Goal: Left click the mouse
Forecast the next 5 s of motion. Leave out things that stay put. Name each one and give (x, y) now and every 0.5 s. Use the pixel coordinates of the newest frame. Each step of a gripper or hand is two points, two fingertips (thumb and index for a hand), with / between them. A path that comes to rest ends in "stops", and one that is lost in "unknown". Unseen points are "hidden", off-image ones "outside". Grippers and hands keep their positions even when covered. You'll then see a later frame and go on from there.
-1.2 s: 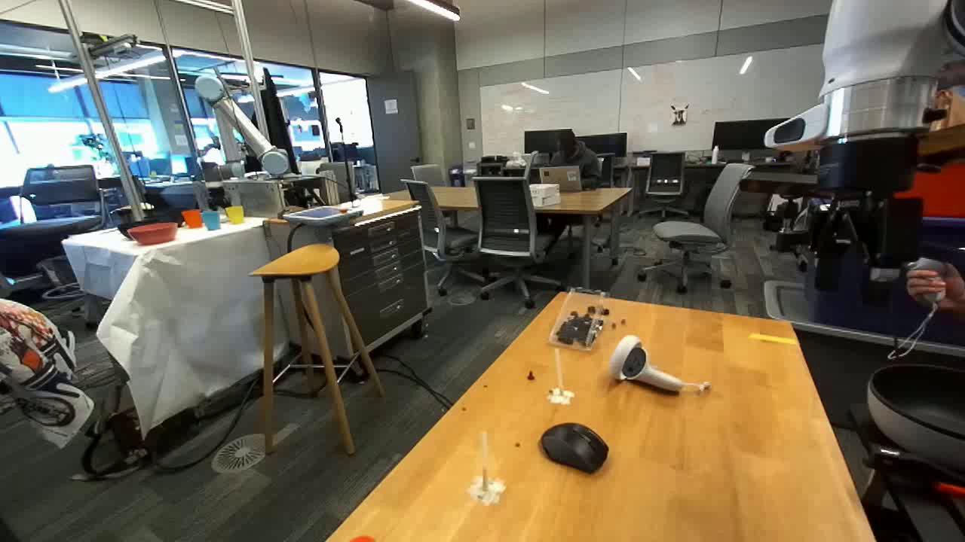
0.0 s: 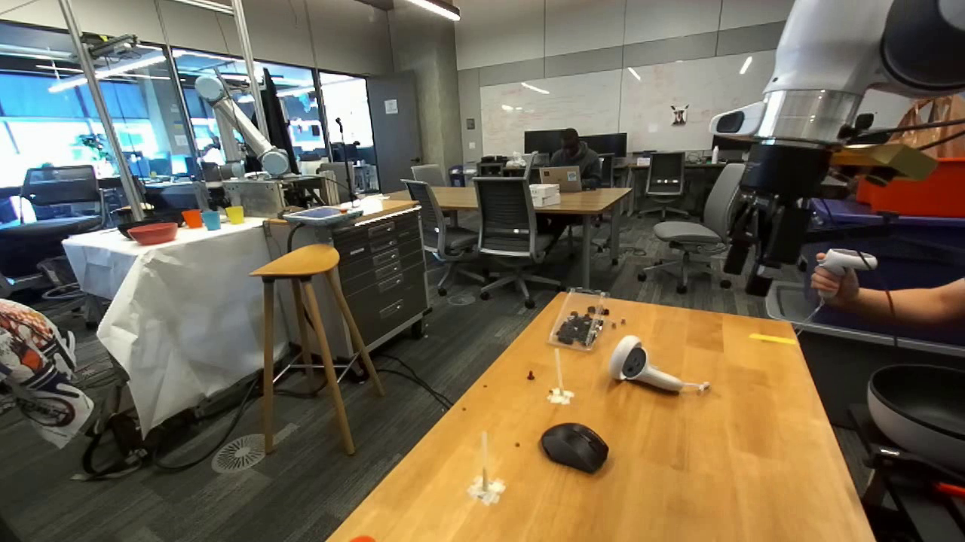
human hand: (820, 256)/(814, 269) (822, 276)/(815, 292) (823, 297)/(816, 314) (825, 317)/(817, 335) (824, 333)/(813, 349) (823, 348)/(810, 363) (828, 355)/(816, 371) (853, 335)/(839, 352) (877, 309)/(861, 326) (870, 266)/(856, 280) (846, 237)/(834, 247)
gripper: (733, 273)/(756, 294) (661, 304)/(666, 321) (634, 352)/(635, 355) (624, 384)/(625, 386) (620, 411)/(620, 413) (618, 432)/(619, 435) (609, 446)/(609, 448) (603, 448)/(604, 450) (610, 455)/(611, 459) (640, 435)/(641, 439) (687, 359)/(690, 362)

